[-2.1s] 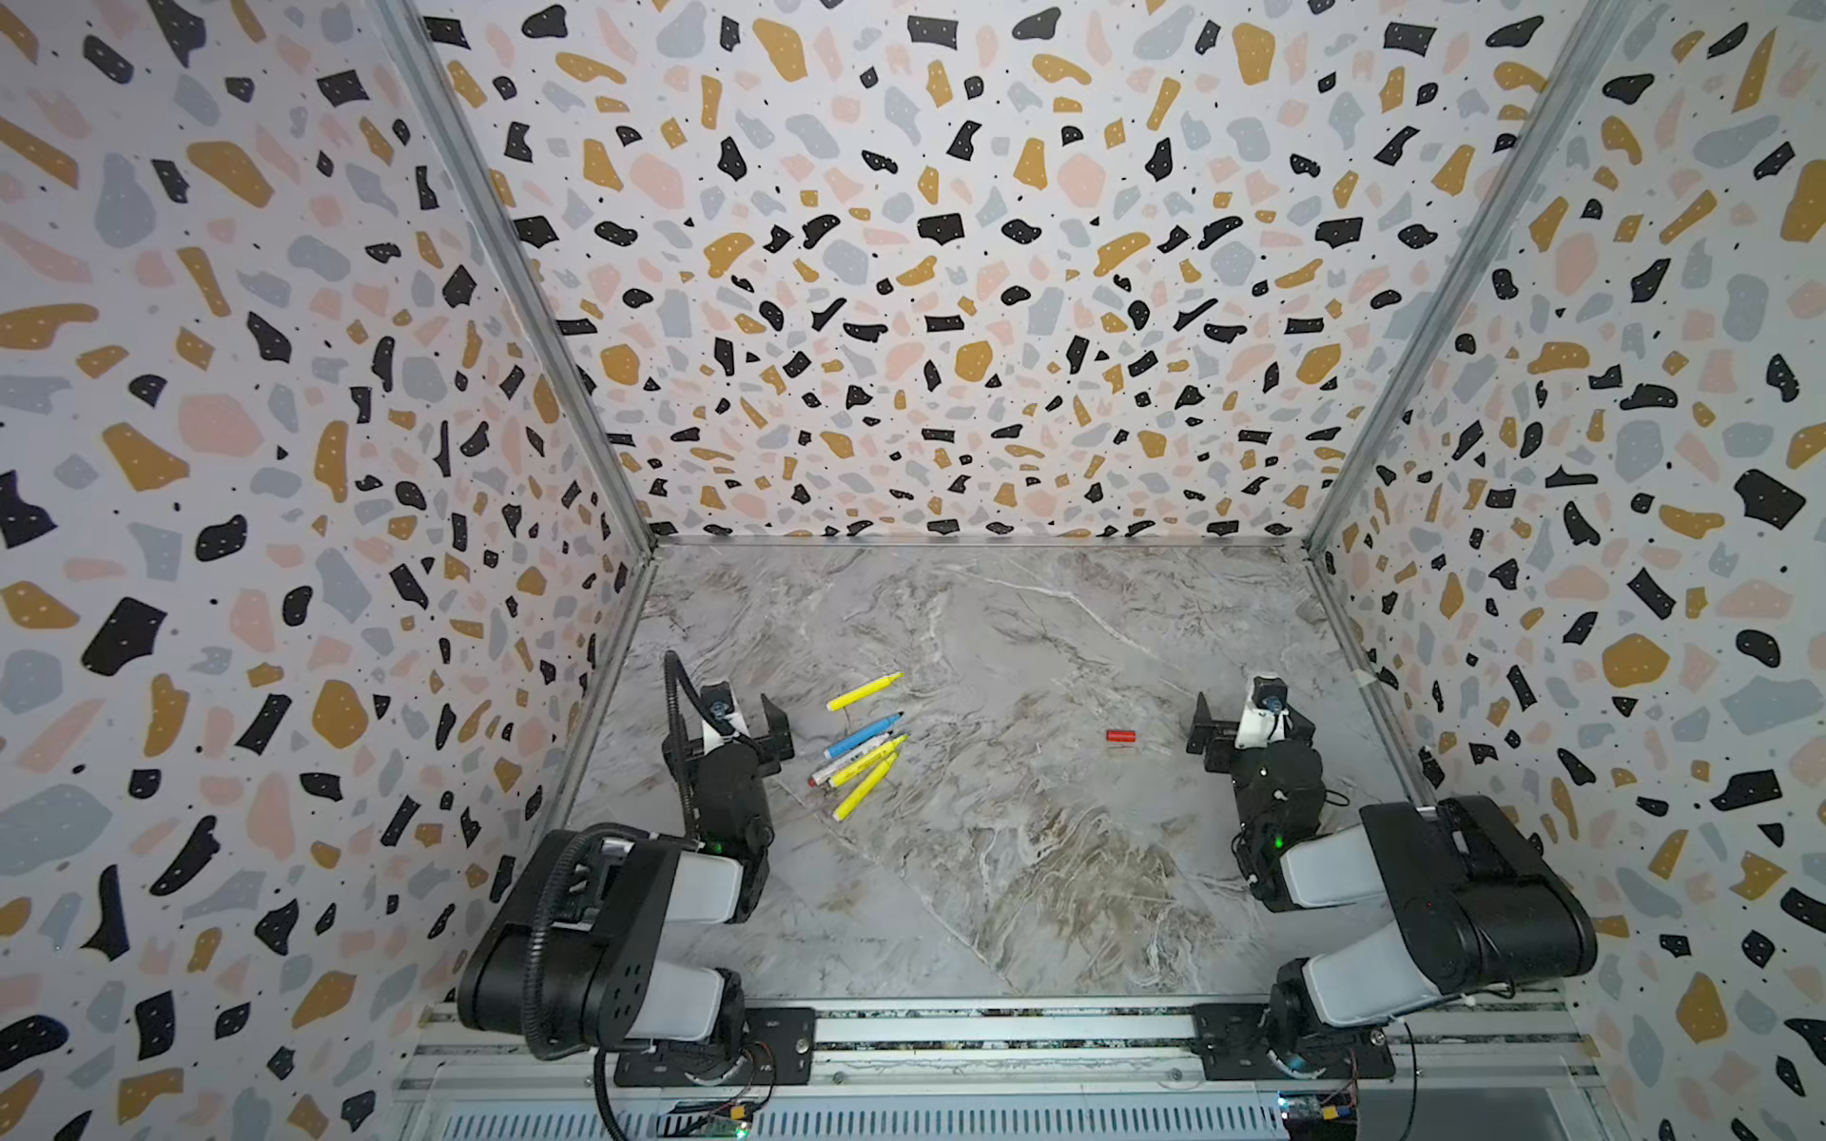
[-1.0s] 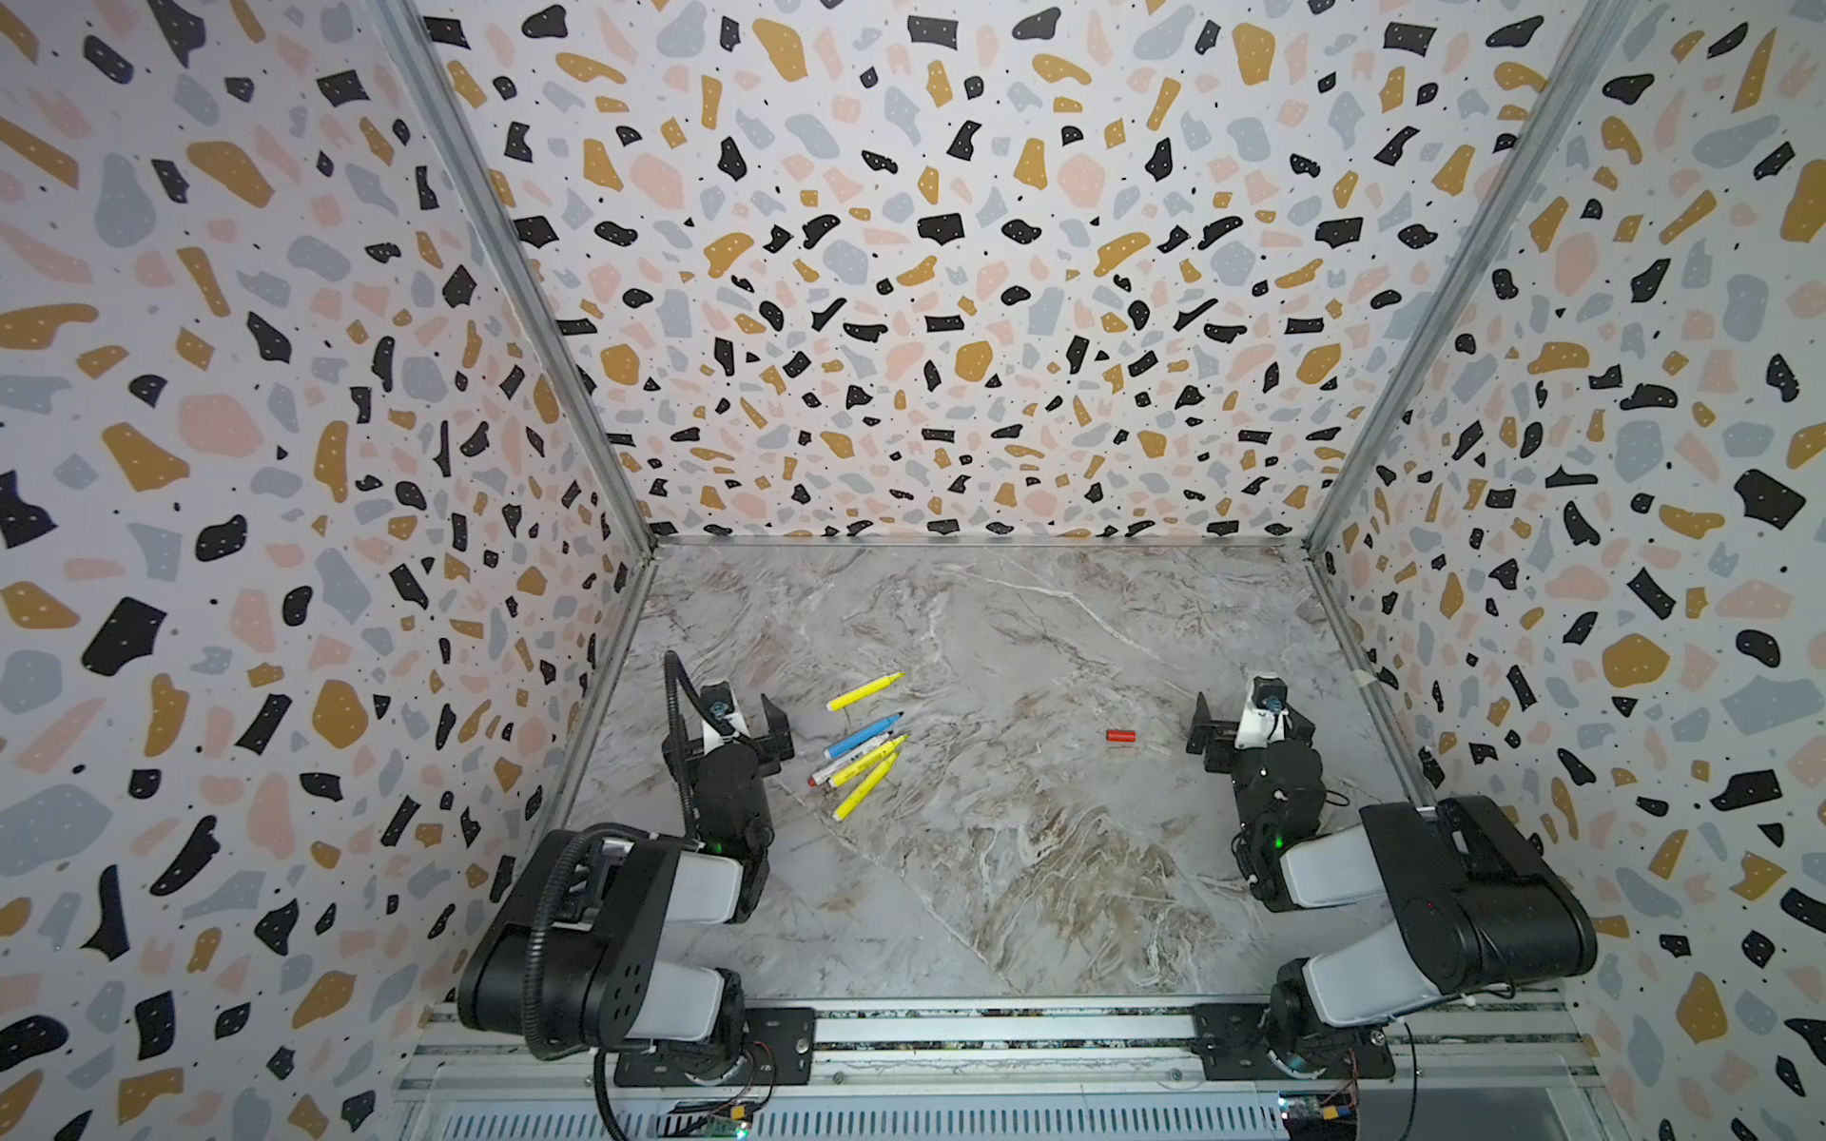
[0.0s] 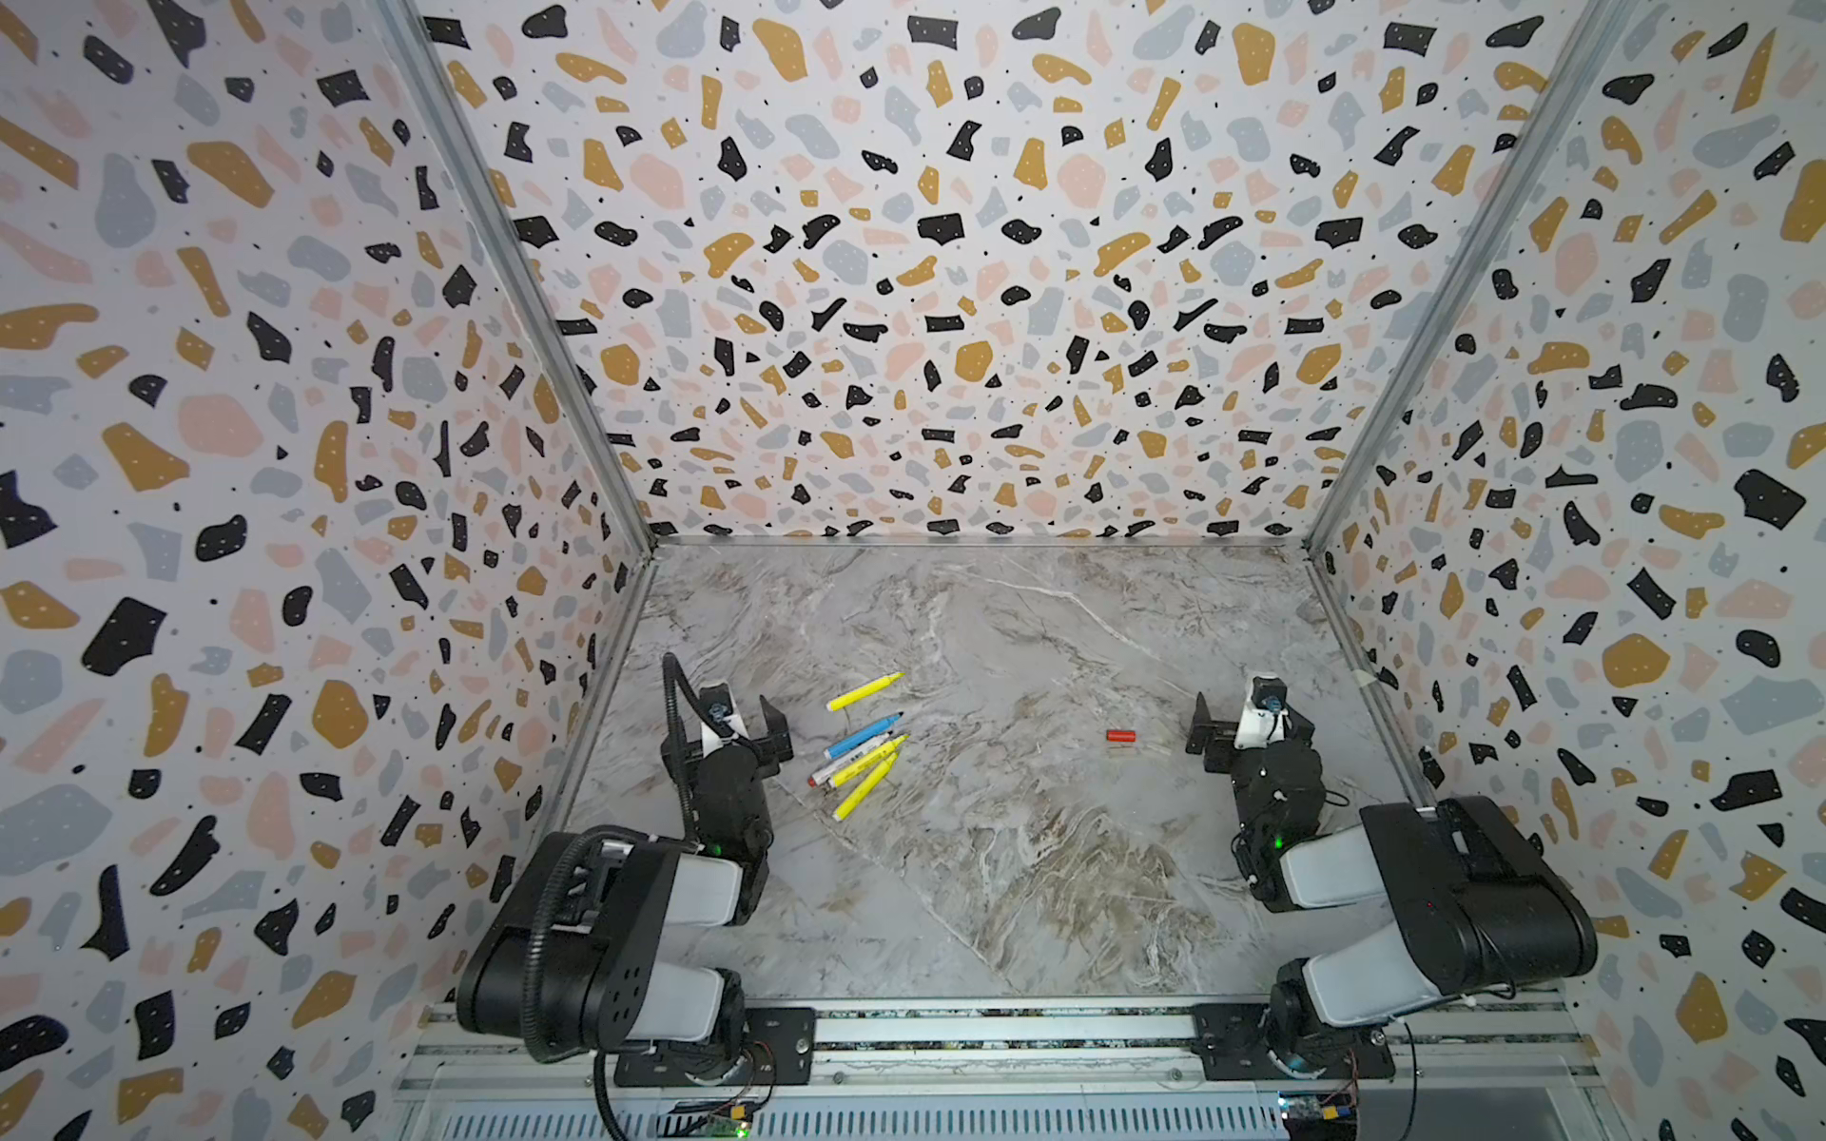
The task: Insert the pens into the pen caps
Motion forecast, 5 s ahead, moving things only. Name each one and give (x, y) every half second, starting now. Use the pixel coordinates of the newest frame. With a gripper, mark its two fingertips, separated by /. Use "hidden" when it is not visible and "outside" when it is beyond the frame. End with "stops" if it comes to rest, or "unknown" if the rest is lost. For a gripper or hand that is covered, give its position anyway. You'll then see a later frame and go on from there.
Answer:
yellow highlighter pen: (864, 787) (864, 787) (864, 787) (864, 787) (864, 787) (864, 787) hidden (937, 808) (958, 815) (968, 823) (973, 830)
robot's left gripper: (684, 718)/(760, 701) (686, 687)/(760, 653) (753, 717)/(818, 698) (823, 767)/(875, 763) (842, 775)/(878, 776) (854, 787)/(882, 790) (885, 795)/(897, 798) (939, 814)/(945, 817) (958, 820)/(963, 823) (969, 830)/(974, 833) (976, 834)/(981, 838)
robot's right gripper: (1204, 696)/(1278, 702) (1214, 650)/(1284, 663) (1126, 697)/(1181, 697) (1087, 747)/(1143, 739) (1085, 754)/(1137, 742) (1081, 755)/(1133, 741) (1090, 753)/(1144, 741) (1071, 785)/(1116, 774) (1011, 833)/(1036, 818) (980, 810)/(996, 798) (971, 814)/(980, 807)

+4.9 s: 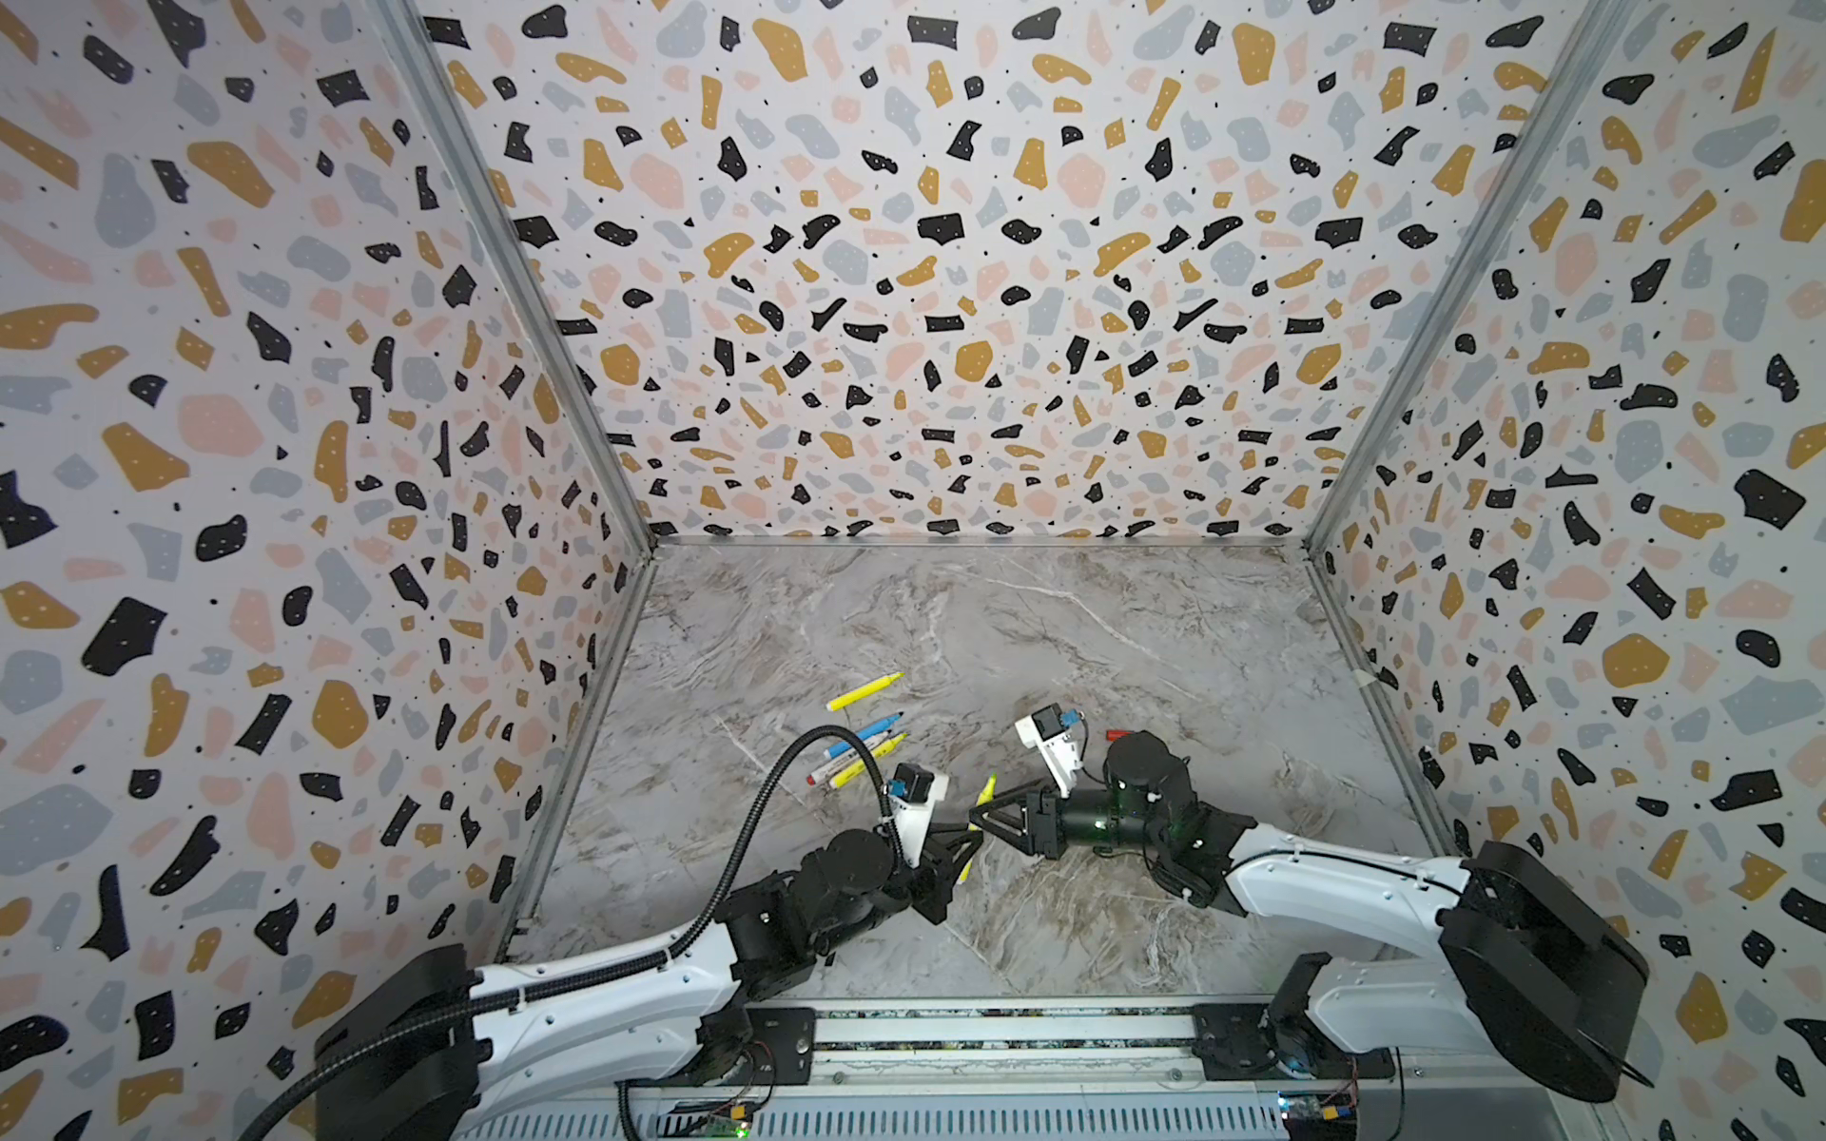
robot's right gripper: (971, 815)/(981, 808) (973, 810)/(978, 807) (975, 805)/(979, 802) (974, 803)/(979, 799) (986, 795)/(1006, 784) (1078, 747)/(1104, 745) (1118, 750)/(1159, 757) (1140, 707)/(1181, 712) (1141, 715)/(1173, 716) stops

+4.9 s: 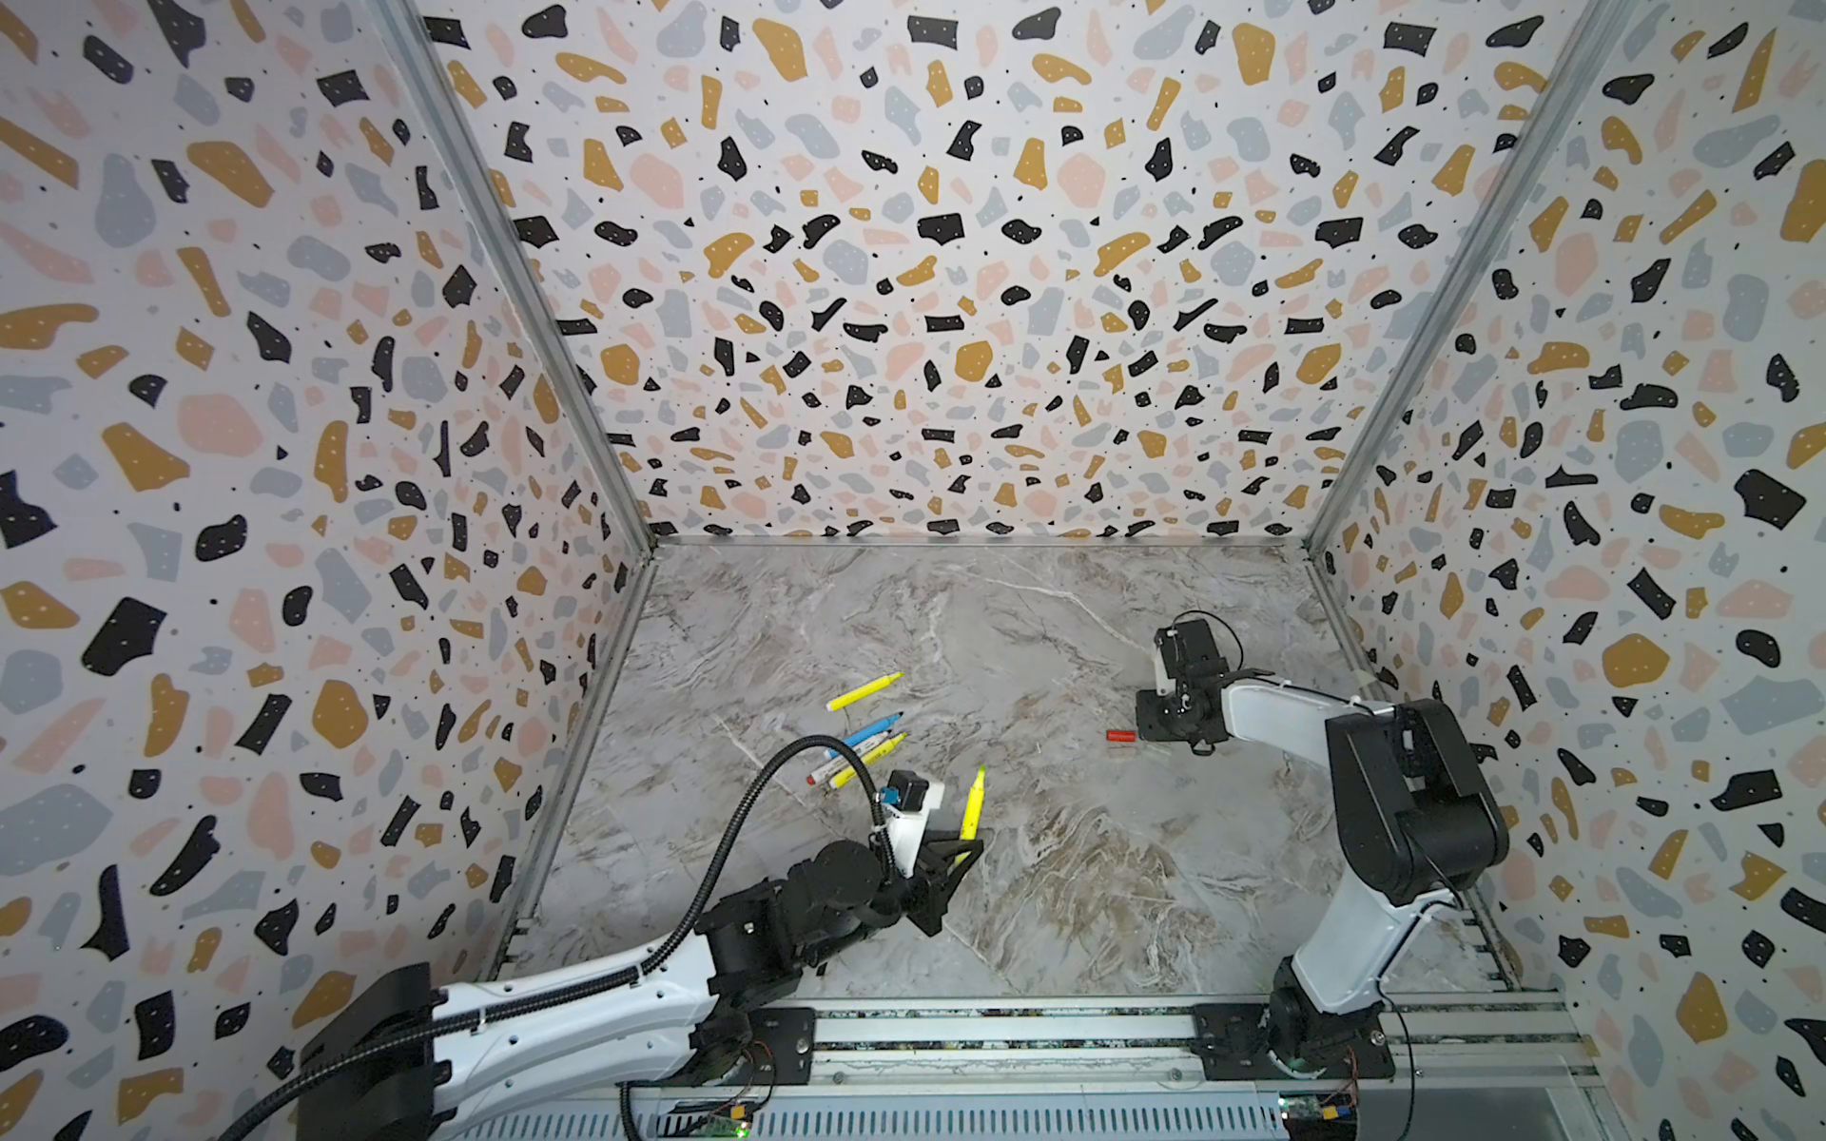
robot's right gripper: (1149, 722)/(1166, 721) (1156, 725)/(1175, 725) (1156, 730)/(1182, 730) (1161, 737)/(1185, 737) (1159, 737)/(1183, 738) (1145, 683)/(1185, 690) (1133, 697)/(1172, 708) (1129, 704)/(1166, 715) (1126, 690)/(1164, 701) (1118, 679)/(1157, 688) (1093, 686)/(1131, 691)

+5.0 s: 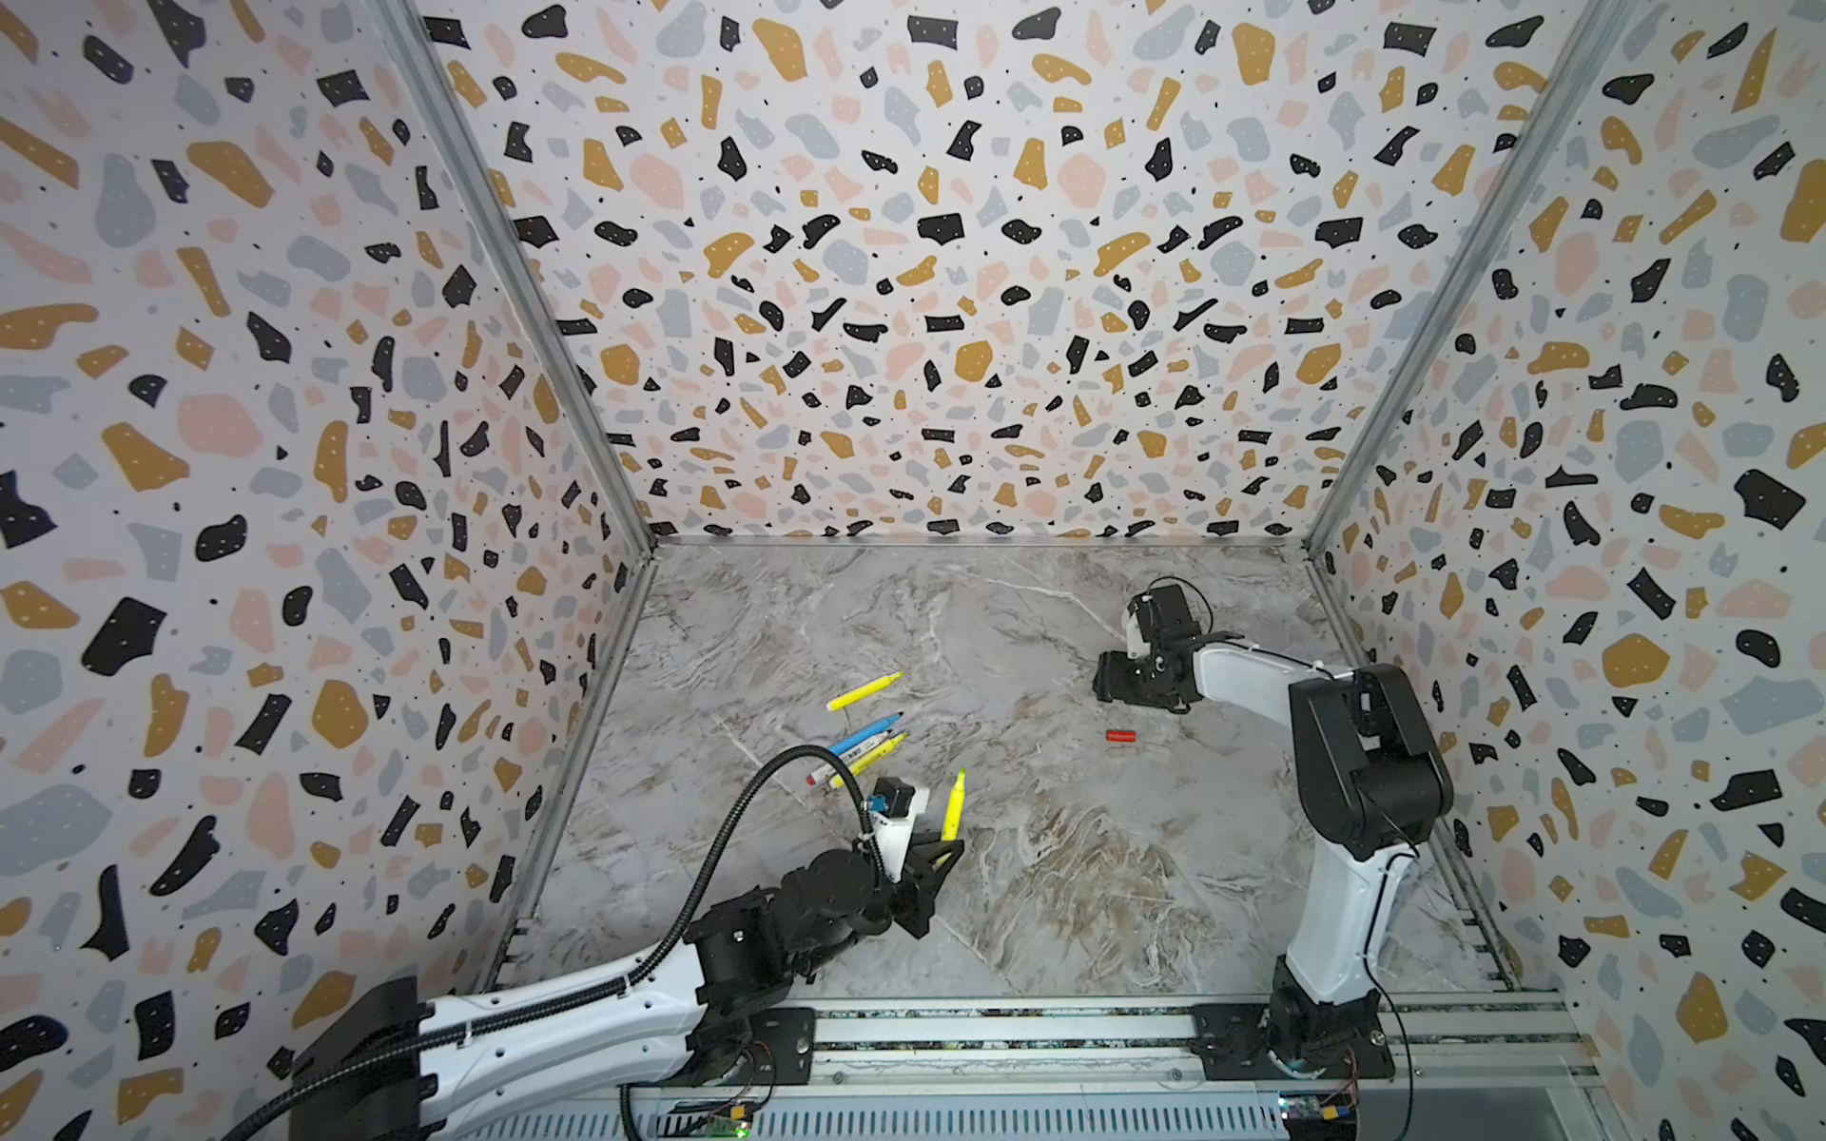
yellow highlighter pen: (953, 824) (950, 824) (950, 824) (950, 826) (950, 827) (950, 827) (950, 827) (950, 827) (966, 833) (1003, 837) (1023, 834)
clear pen cap: (1136, 707) hidden hidden hidden hidden hidden hidden hidden (1089, 683) (1063, 716) (1042, 737)
robot's left gripper: (954, 841)/(960, 845) (954, 840)/(960, 845) (953, 840)/(960, 844) (953, 842)/(959, 846) (952, 844)/(959, 848) (952, 844)/(959, 849) (952, 844)/(958, 848) (952, 844)/(958, 848) (969, 848)/(975, 852) (1024, 850)/(1030, 855) (1032, 852)/(1038, 858)
robot's right gripper: (1093, 686)/(1131, 691) (1093, 703)/(1131, 707) (1103, 699)/(1142, 702) (1141, 687)/(1180, 693) (1136, 697)/(1166, 700) (1133, 704)/(1155, 705) (1137, 704)/(1149, 705) (1138, 707)/(1148, 707) (1086, 678)/(1093, 677) (1060, 721)/(1062, 716) (1046, 727)/(1047, 721)

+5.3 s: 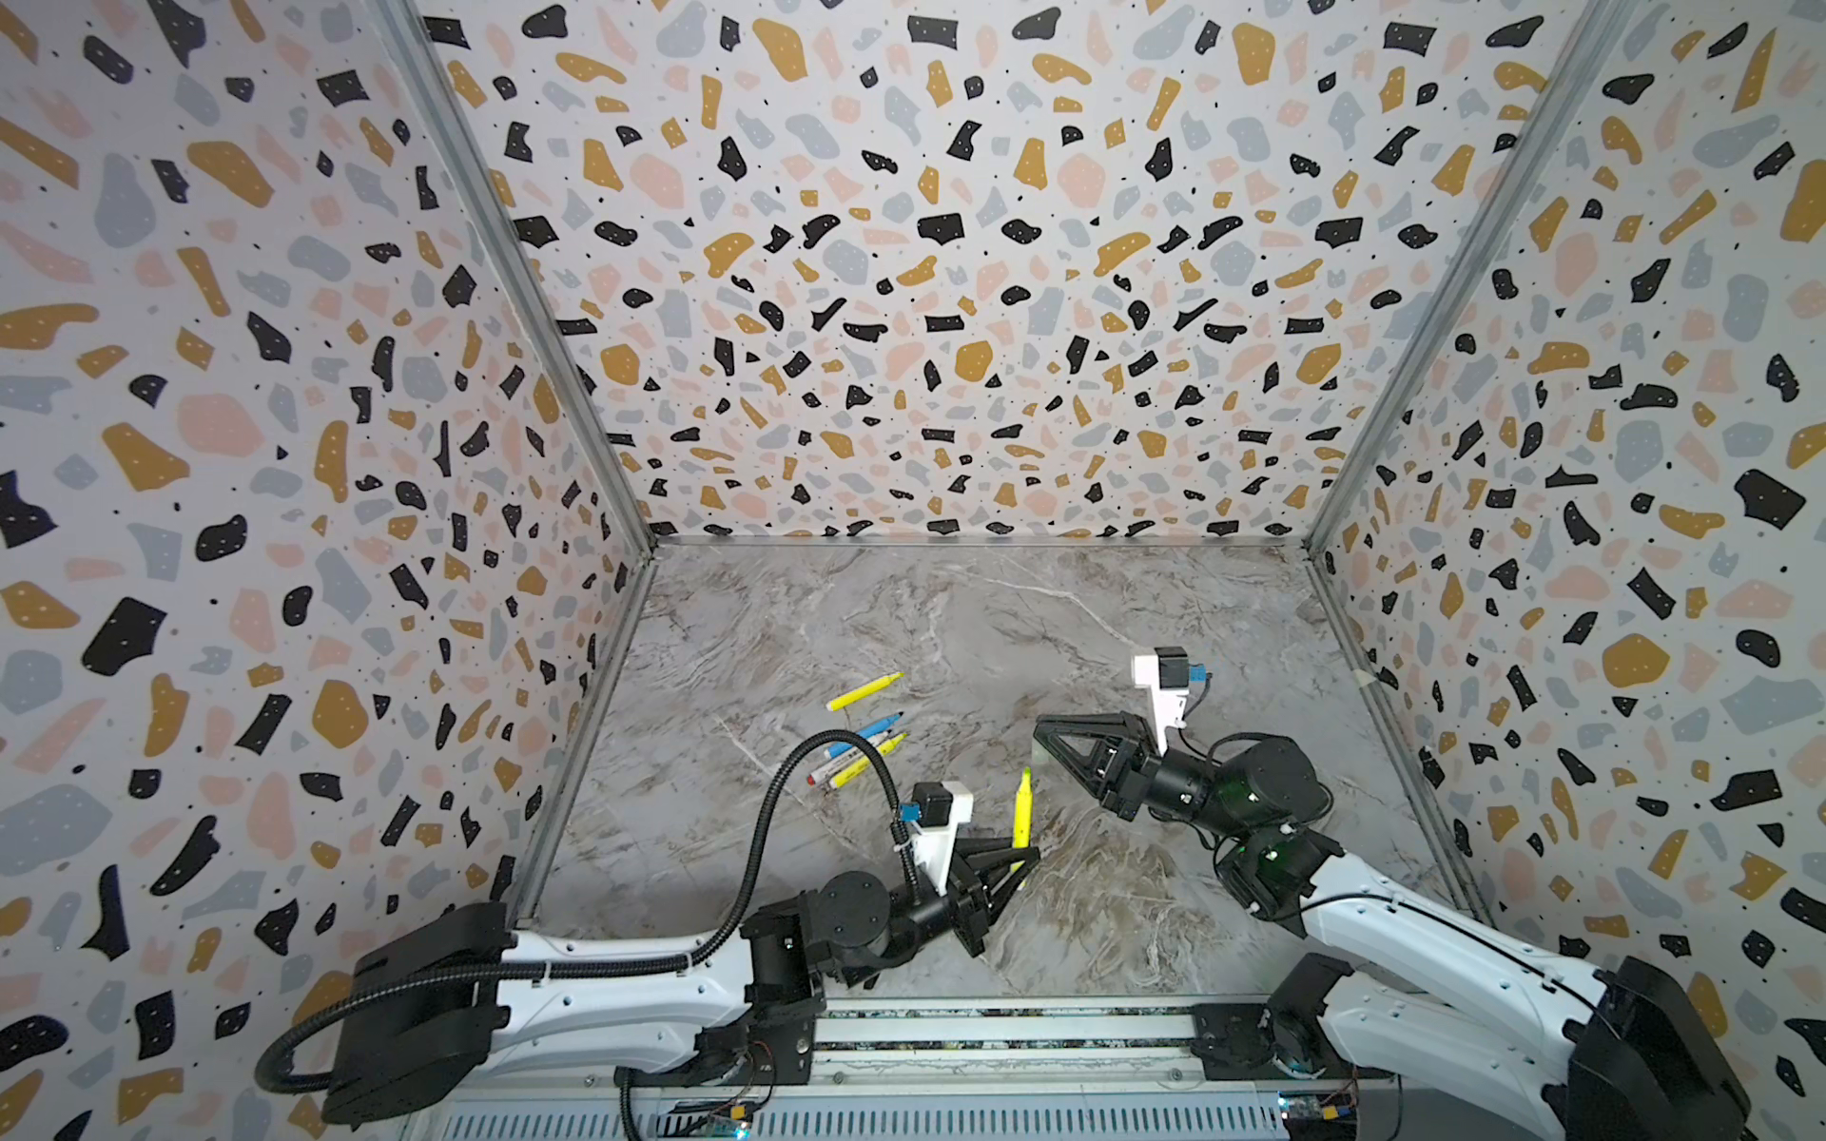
clear pen cap: (1036, 739) (1031, 742) (1027, 745) (1021, 764) (1023, 781) (1017, 797) (1014, 796) (1016, 788) stops
robot's right gripper: (1037, 727)/(1037, 722) (1028, 730)/(1028, 725) (1027, 735)/(1026, 730) (1020, 754)/(1020, 749) (1022, 773)/(1021, 766) (1017, 795)/(1015, 785) (1003, 828)/(998, 815) (1022, 863)/(1010, 817) (1024, 750)/(1031, 700) (991, 762)/(1000, 723) (995, 770)/(1000, 734)

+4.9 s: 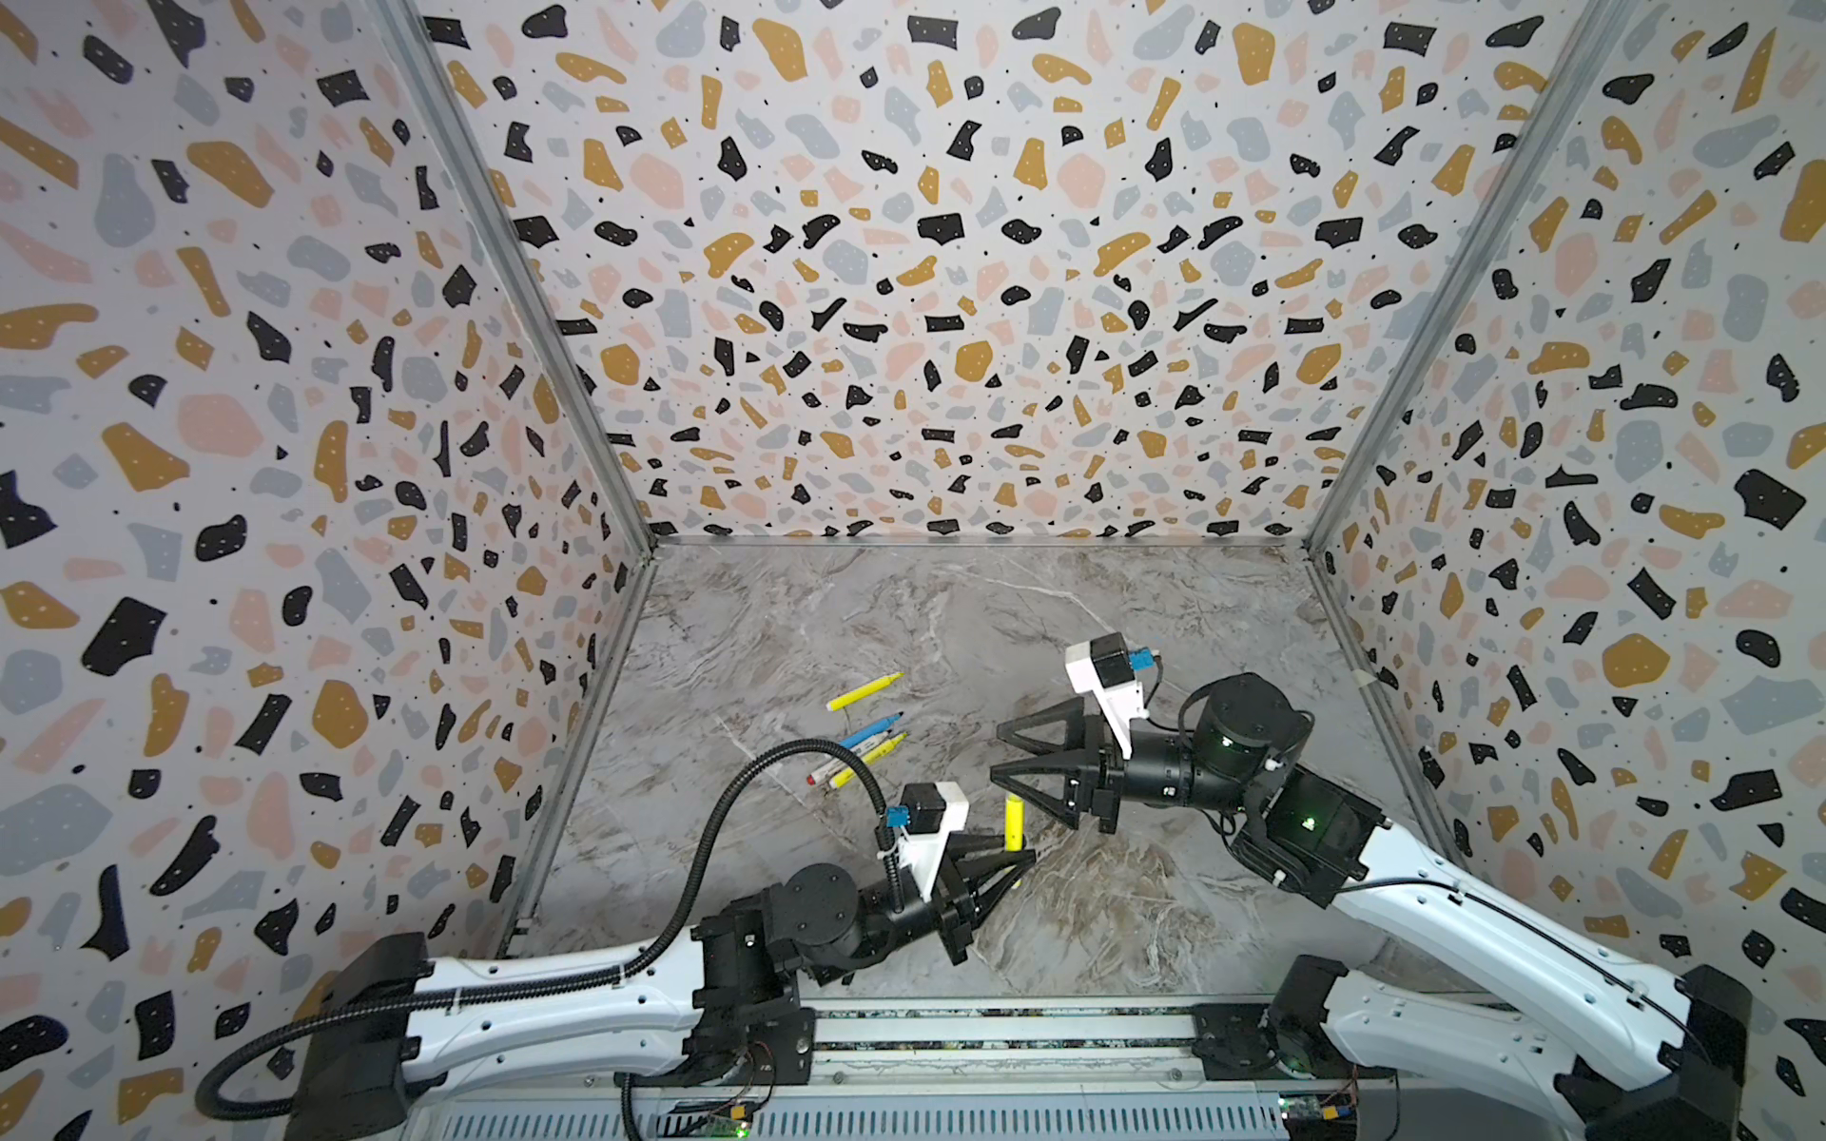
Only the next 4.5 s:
yellow highlighter pen: (1013, 836) (1016, 839) (1010, 839) (1001, 873) (999, 876) (993, 873) (992, 855) (990, 837) (992, 831) (1001, 811)
clear pen cap: (1016, 779) (1019, 782) (1016, 779) (1013, 819) (1007, 822) (1004, 819) (999, 802) (994, 785) (995, 777) (1004, 759)
robot's left gripper: (1027, 846)/(1033, 854) (1029, 847)/(1035, 855) (1024, 847)/(1029, 854) (1012, 875)/(1017, 883) (1011, 878)/(1015, 887) (1003, 876)/(1008, 884) (1015, 849)/(1020, 856) (1004, 844)/(1009, 851) (1007, 841)/(1012, 847) (997, 828)/(1015, 850)
robot's right gripper: (991, 771)/(997, 733) (990, 775)/(995, 745) (985, 776)/(986, 766) (984, 820)/(986, 810) (976, 826)/(979, 816) (976, 820)/(979, 810) (1013, 801)/(1033, 758) (1008, 841)/(1023, 803) (988, 844)/(997, 818) (985, 828)/(988, 820)

